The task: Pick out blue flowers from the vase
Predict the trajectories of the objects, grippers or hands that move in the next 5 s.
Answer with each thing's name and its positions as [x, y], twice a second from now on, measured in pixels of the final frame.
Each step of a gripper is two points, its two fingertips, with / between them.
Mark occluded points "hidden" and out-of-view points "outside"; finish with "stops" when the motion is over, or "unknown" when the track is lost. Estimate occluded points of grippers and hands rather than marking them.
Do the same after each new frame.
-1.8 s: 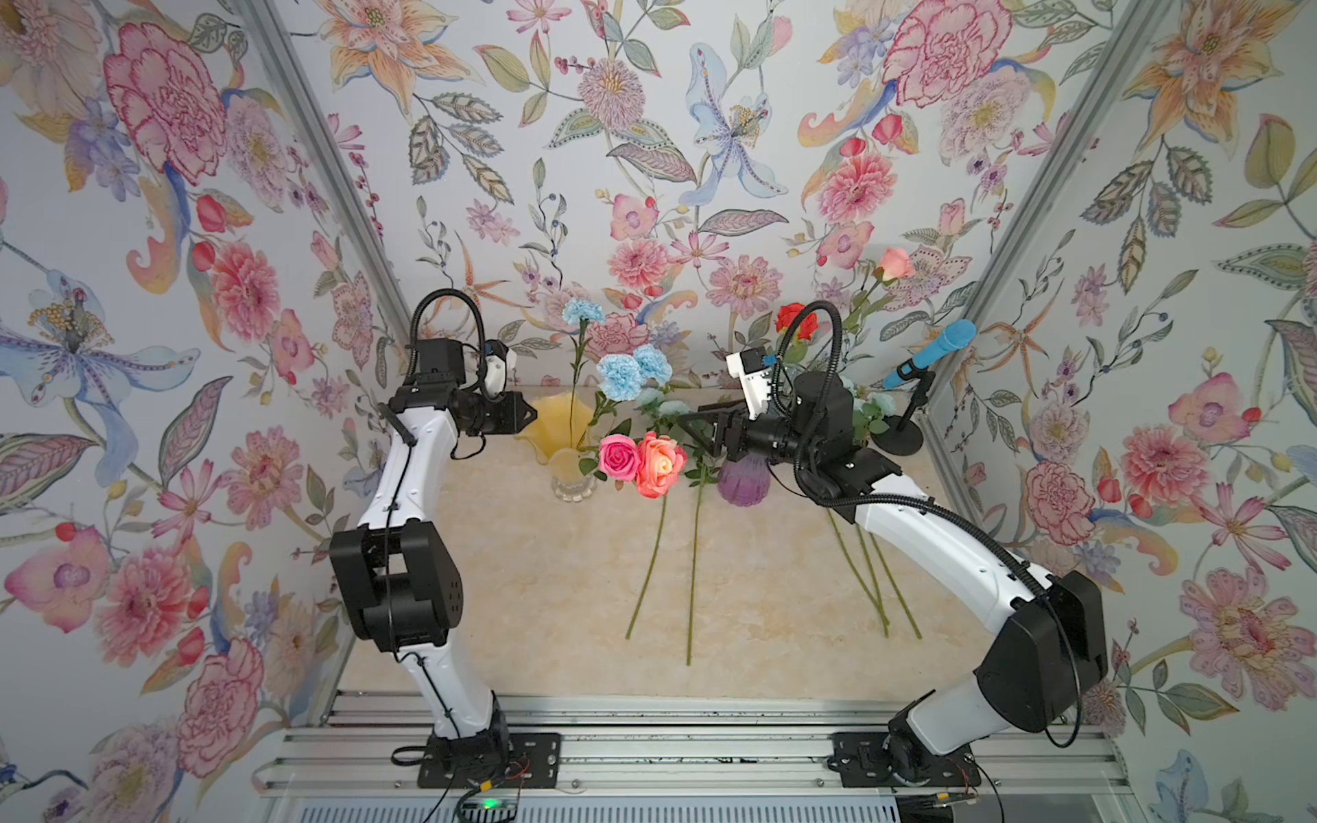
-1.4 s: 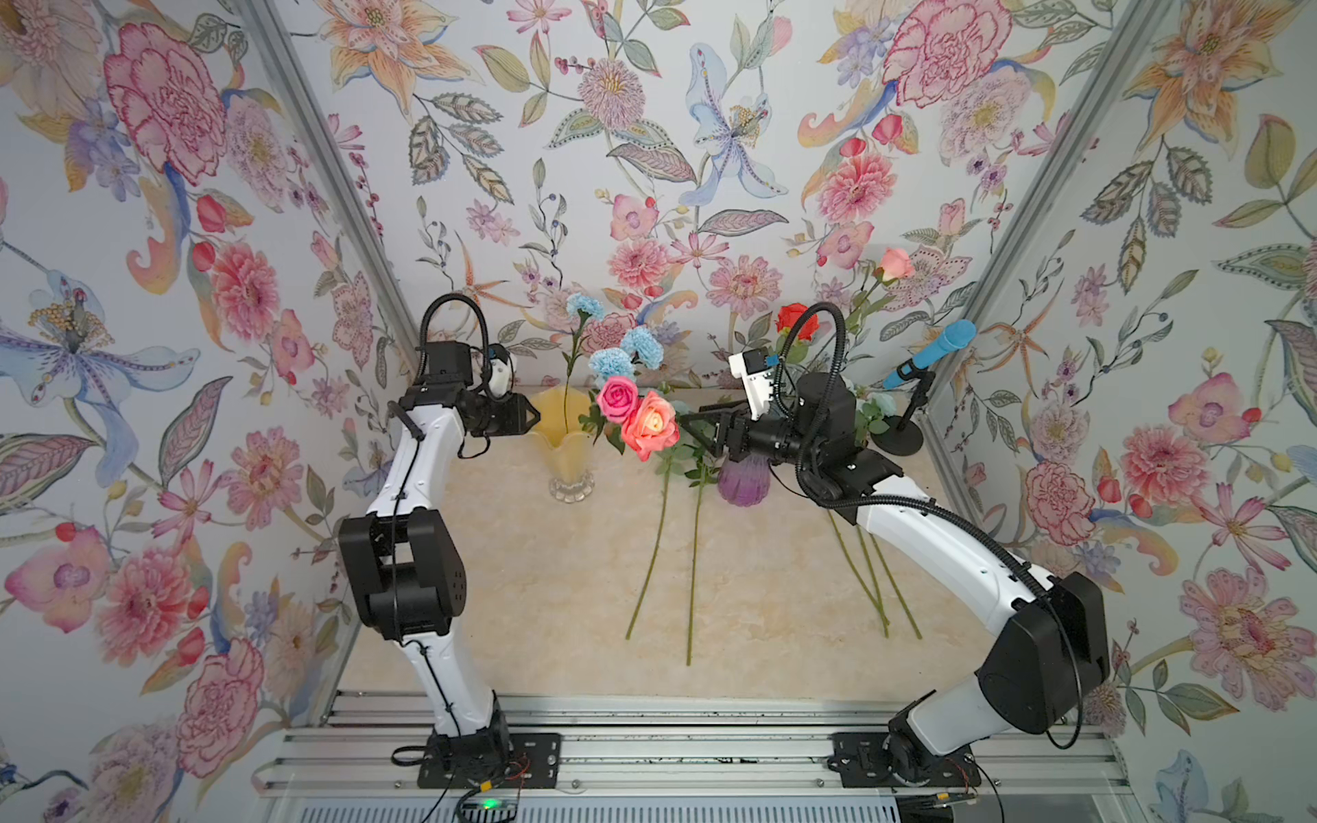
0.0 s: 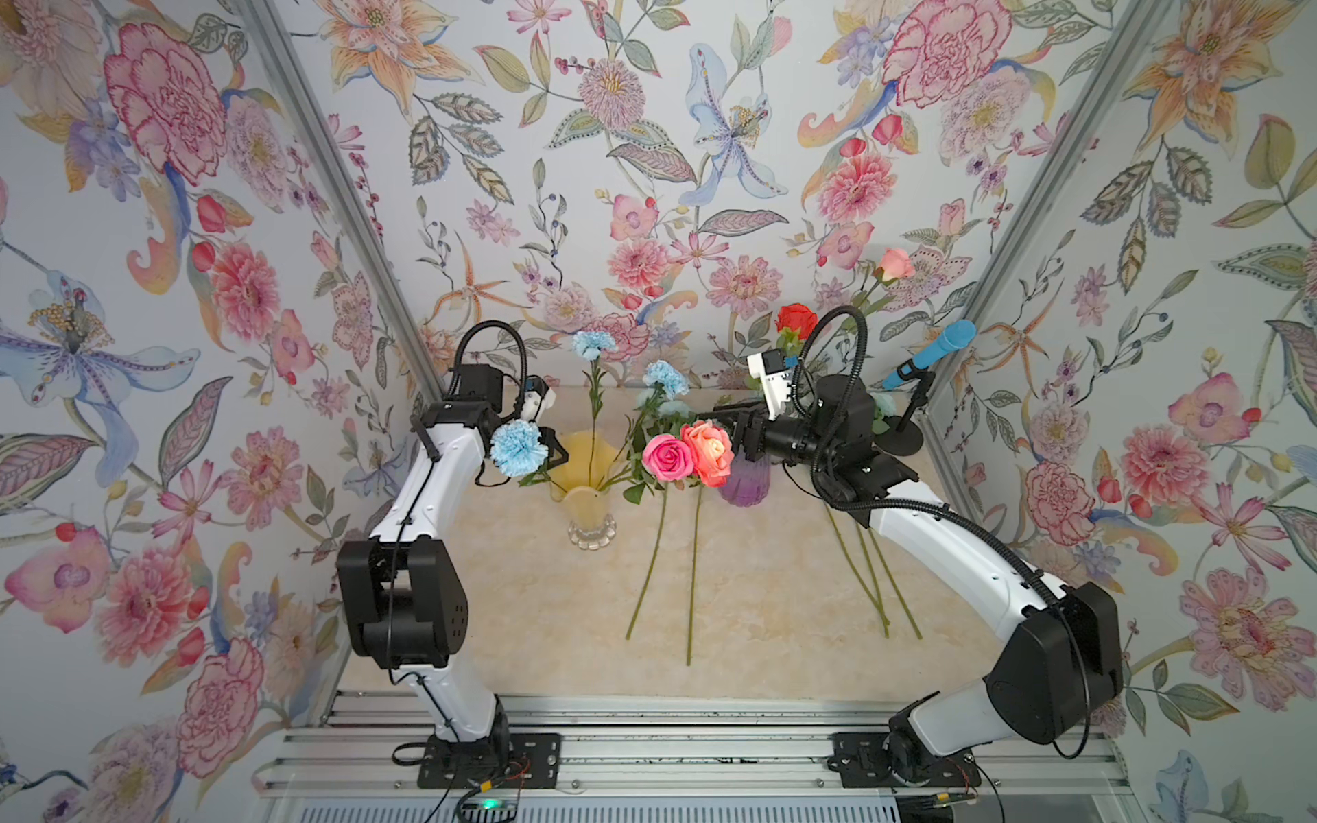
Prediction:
blue carnation: [638, 426] [650, 439] [662, 452] [665, 455] [665, 455] [665, 455] [663, 452] [662, 450] [660, 433] [661, 373] [658, 316]
blue carnation: [593, 401] [609, 406] [624, 411] stops
blue carnation: [537, 467] [540, 479] [543, 491] [543, 498] [542, 502] [541, 507] [541, 508] [541, 511] [541, 513] [539, 501] [534, 476]
pink rose: [650, 471] [640, 487] [630, 503] stops
orange rose: [687, 465] [678, 495] [669, 525] stops
robot's left gripper: [563, 458]/[569, 458] [569, 455]/[593, 455] [545, 378]/[575, 381] [564, 414]/[587, 424] [569, 404]/[595, 414] [535, 410]/[564, 416] [533, 407]/[563, 414] [532, 407]/[562, 413] [531, 407]/[561, 414] [547, 388]/[578, 403] [571, 338]/[598, 363]
robot's right gripper: [697, 418]/[713, 412] [712, 419]/[727, 411] [736, 441]/[753, 432] [752, 485]/[776, 479] [683, 484]/[703, 473] [635, 479]/[652, 470] [635, 464]/[649, 458] [632, 462]/[641, 458] [633, 455]/[634, 454] [641, 390]/[642, 389] [633, 328]/[634, 327]

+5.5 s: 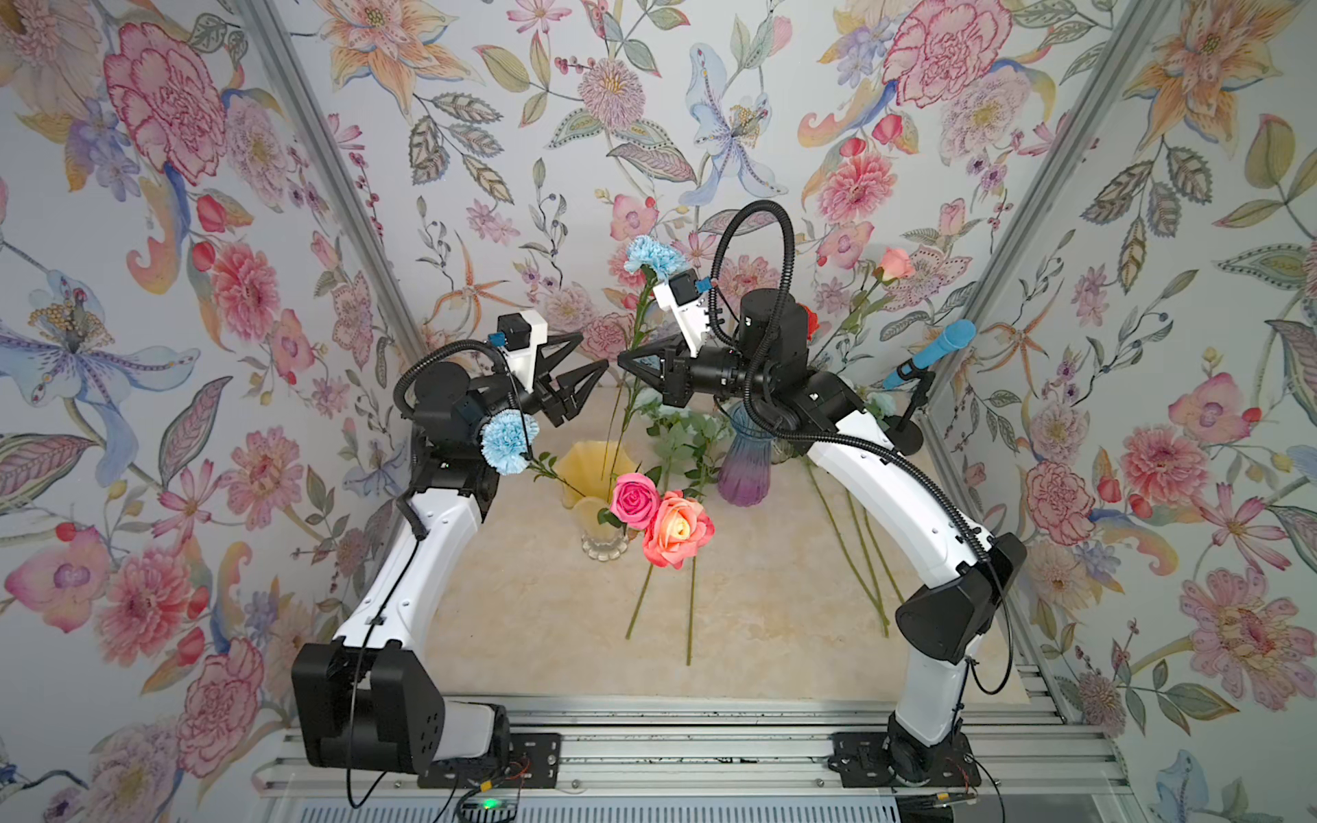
blue carnation: [640, 323] [635, 340] [637, 344] [636, 343] [609, 344] [598, 348] [623, 349] [614, 351] [624, 349] stops
blue carnation: [531, 461] [539, 483] [543, 491] stops
robot's left gripper: [581, 337]/[605, 362] [536, 369]/[571, 380] [464, 385]/[520, 383] [462, 348]/[512, 357] [542, 357]/[568, 386] [559, 367]/[580, 398] [566, 363]/[583, 399] [588, 371]/[597, 394] [605, 371]/[618, 393] [613, 381]/[623, 402] [621, 389]/[627, 402]
robot's right gripper: [619, 359]/[620, 358] [619, 379]/[620, 378] [621, 380]/[622, 379] [620, 380]/[621, 379] [587, 384]/[587, 383] [567, 388]/[568, 387] [605, 383]/[606, 382] [592, 389]/[593, 388] [604, 382]/[606, 381] stops

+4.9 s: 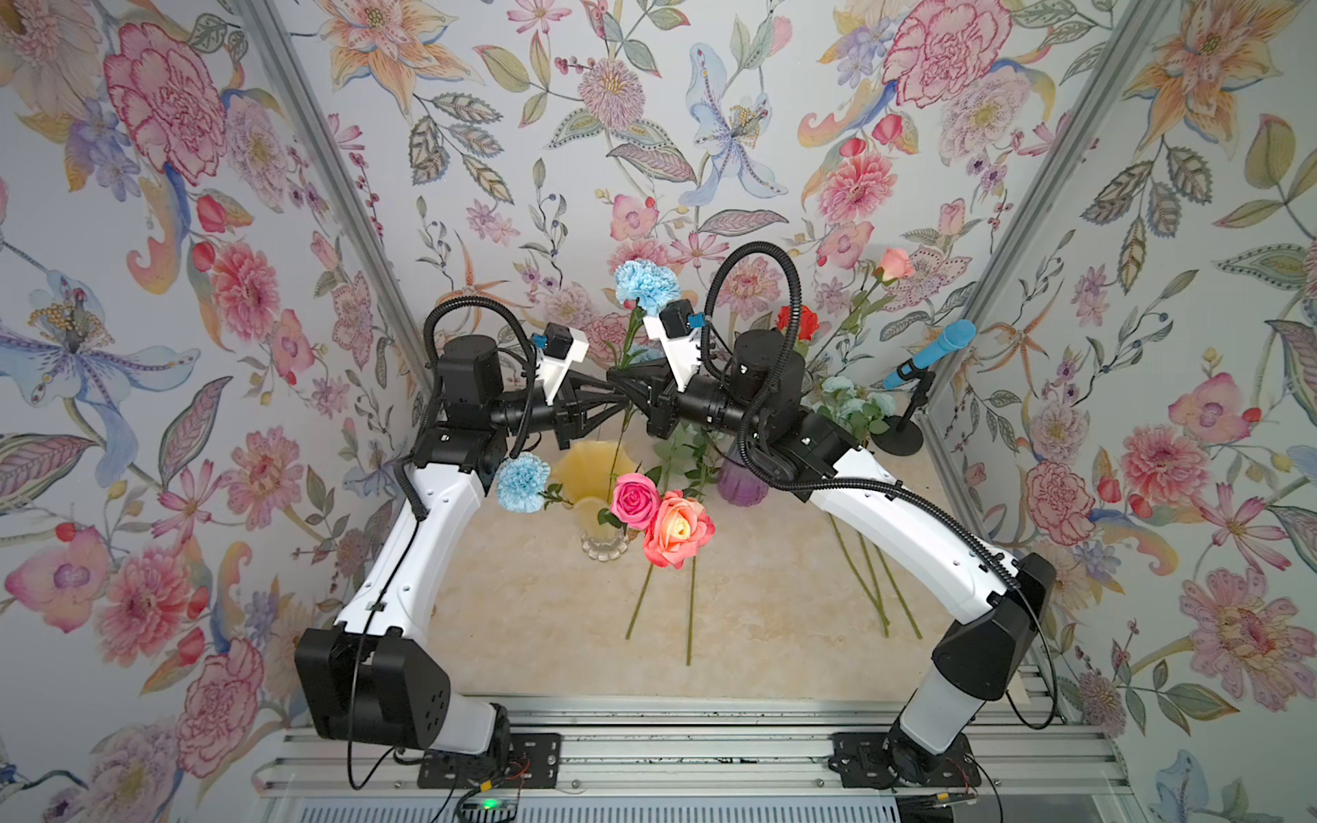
blue carnation: [634, 346] [630, 348] [626, 350] [594, 311] [517, 239] [479, 273] [481, 391] [469, 453] [467, 469] stops
robot's left gripper: [622, 390]/[627, 400] [619, 386]/[627, 403] [623, 395]/[624, 396] [612, 364]/[613, 365] [542, 274]/[543, 274] [489, 332]/[491, 332] [481, 411]/[482, 411] [469, 464]/[470, 465] [467, 470]/[480, 471] [462, 419]/[488, 414] [487, 459]/[513, 446]
robot's right gripper: [607, 375]/[608, 374] [605, 376]/[606, 375] [600, 380]/[602, 378] [600, 407]/[628, 374] [712, 397]/[750, 363] [785, 394]/[824, 370] [821, 391]/[855, 377] [828, 389]/[857, 378] [832, 388]/[860, 377] [822, 394]/[846, 382] [729, 400]/[749, 391]

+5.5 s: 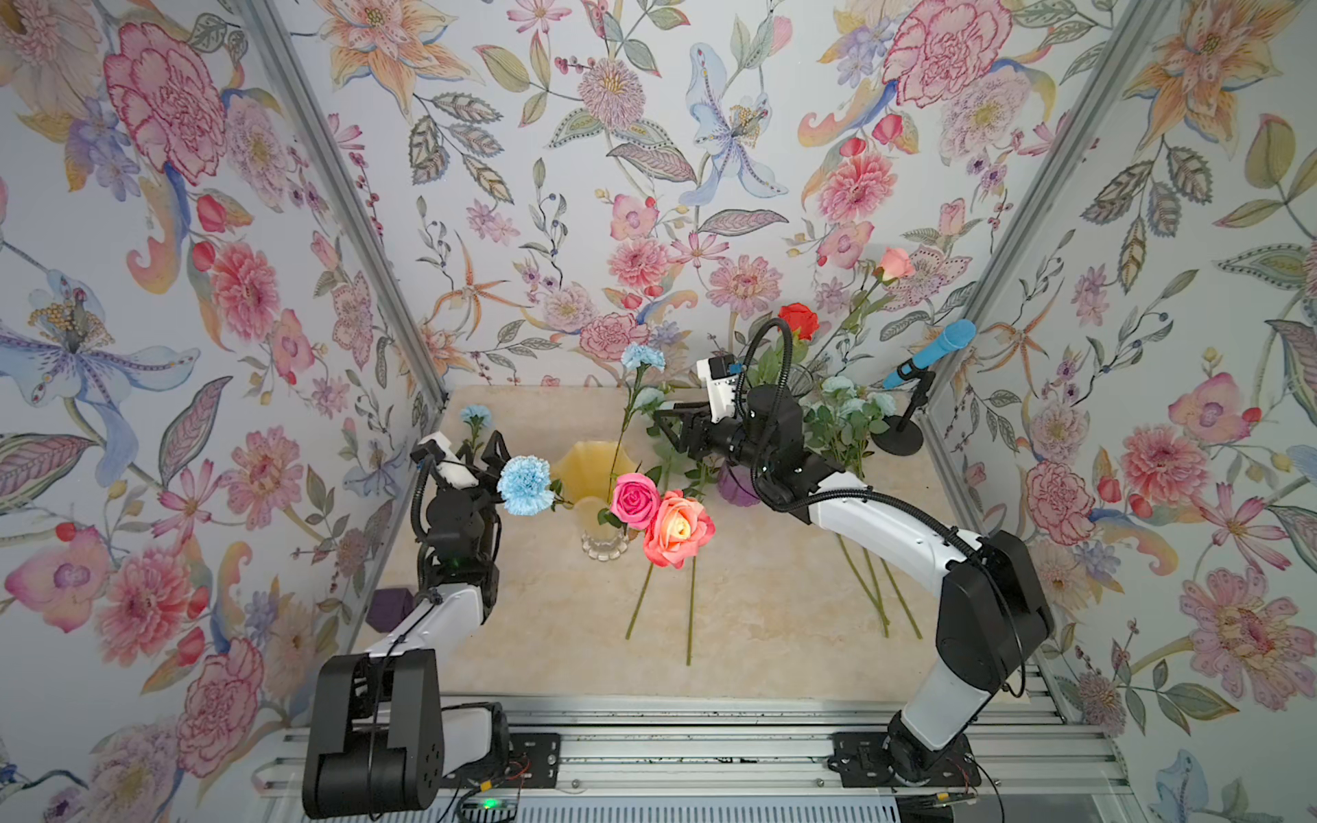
blue carnation: [628, 411] [628, 411] [628, 411] [628, 411] [623, 411] [622, 402] [638, 365] [688, 277] [676, 263] [619, 302] [615, 311]
robot's left gripper: [468, 446]/[497, 434] [470, 458]/[499, 446] [480, 455]/[508, 445] [482, 451]/[509, 442] [482, 450]/[509, 441] [485, 449]/[512, 441] [465, 436]/[497, 429] [454, 346]/[497, 354] [508, 322]/[540, 359] [574, 343]/[592, 375] [595, 359]/[604, 374]
robot's right gripper: [656, 413]/[674, 407] [633, 425]/[651, 421] [615, 422]/[629, 417] [612, 430]/[621, 426] [613, 433]/[619, 430] [615, 432]/[616, 431] [624, 396]/[625, 395] [675, 296]/[676, 295] [651, 297]/[652, 296] [599, 352]/[600, 350] [594, 359]/[594, 358]

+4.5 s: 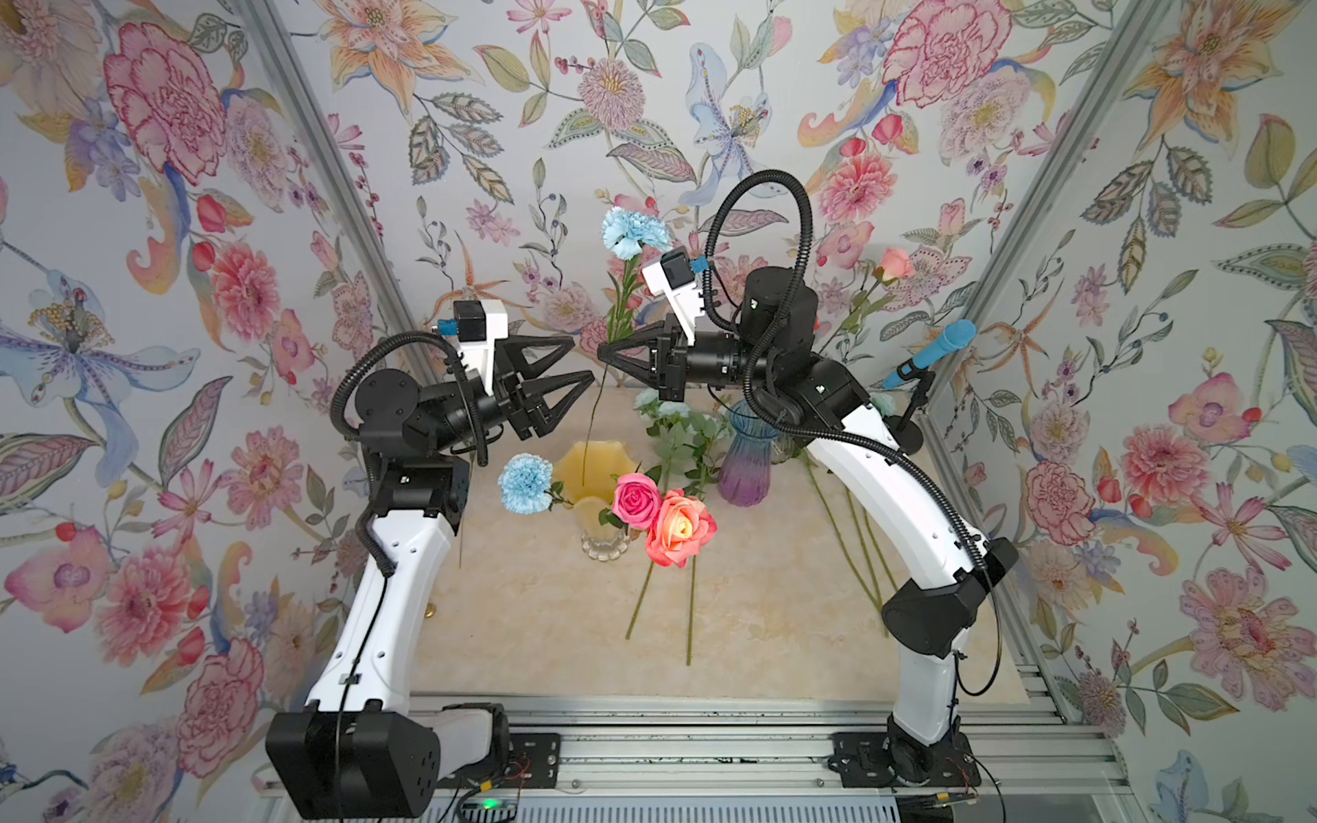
blue carnation: [619, 302] [615, 311] [609, 317] [609, 321] [605, 316] [590, 292] [534, 267] [501, 293] [513, 371] [519, 417] [514, 433]
robot's left gripper: [574, 343]/[592, 375] [595, 359]/[604, 374] [607, 367]/[613, 377] [608, 366]/[619, 384] [619, 379]/[620, 381] [608, 354]/[609, 355] [536, 283]/[537, 284] [493, 322]/[495, 322] [518, 411]/[520, 411] [517, 447]/[518, 447] [514, 458]/[516, 458]
robot's right gripper: [599, 352]/[600, 350] [594, 359]/[594, 358] [594, 358]/[595, 357] [594, 359]/[595, 357] [598, 363]/[599, 361] [594, 379]/[616, 349] [664, 404]/[708, 364] [736, 395]/[782, 382] [741, 391]/[789, 375] [728, 399]/[776, 381] [724, 404]/[771, 385]

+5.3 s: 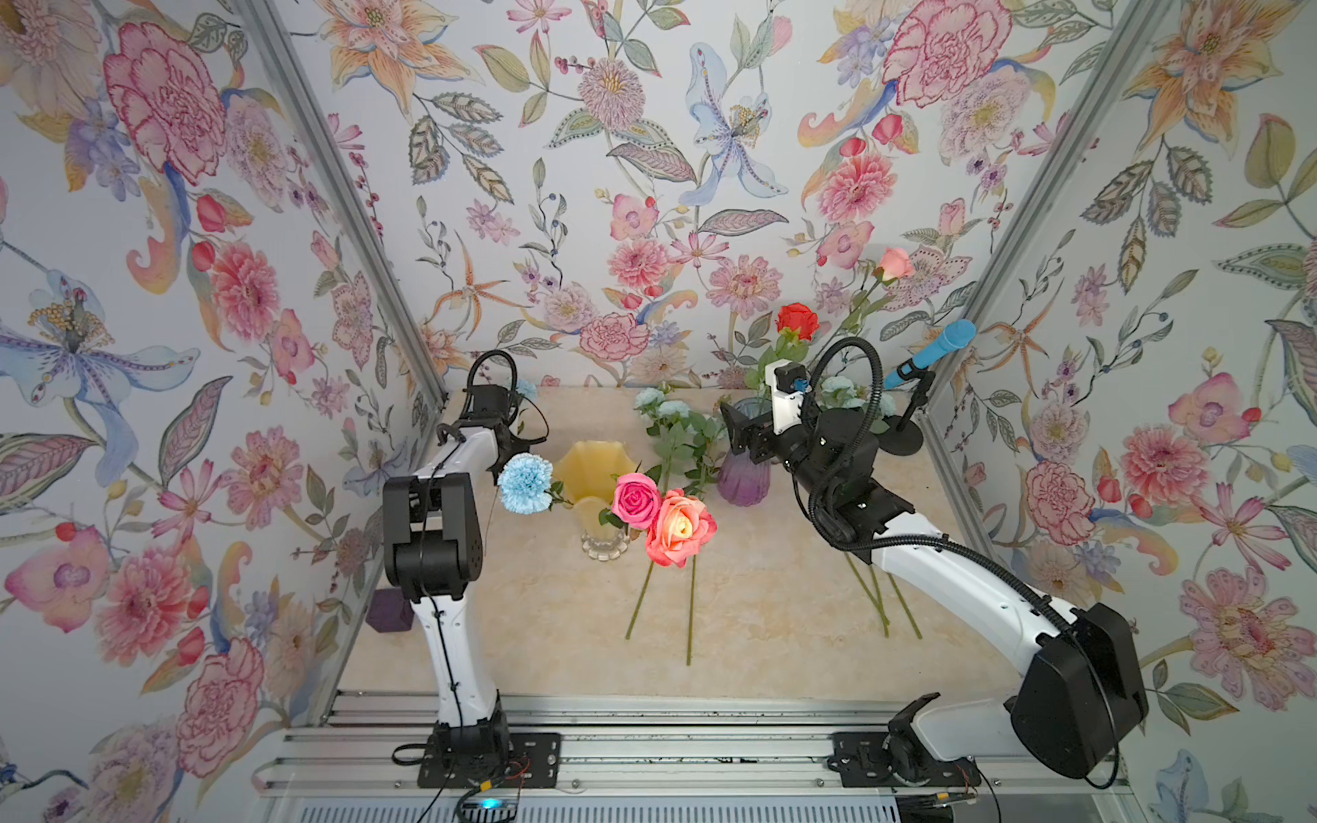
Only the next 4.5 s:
pink rose: [628, 506] [628, 506] [628, 506] [628, 506] [623, 504] [611, 498] [603, 447] [616, 406] [641, 381] [636, 367]
orange rose: [667, 531] [667, 531] [667, 531] [667, 531] [658, 531] [638, 533] [629, 444] [638, 390] [662, 380] [647, 369]
robot's left gripper: [507, 460]/[508, 460] [499, 461]/[500, 461] [489, 467]/[511, 467] [478, 461]/[505, 450] [465, 477]/[490, 465] [484, 474]/[509, 465] [510, 463]/[534, 458] stops
robot's right gripper: [723, 404]/[770, 385] [723, 404]/[770, 385] [722, 403]/[769, 383] [749, 376]/[787, 353] [686, 538]/[705, 510] [610, 593]/[629, 566] [596, 488]/[618, 469] [613, 459]/[635, 444] [603, 468]/[628, 449] [612, 506]/[630, 485]

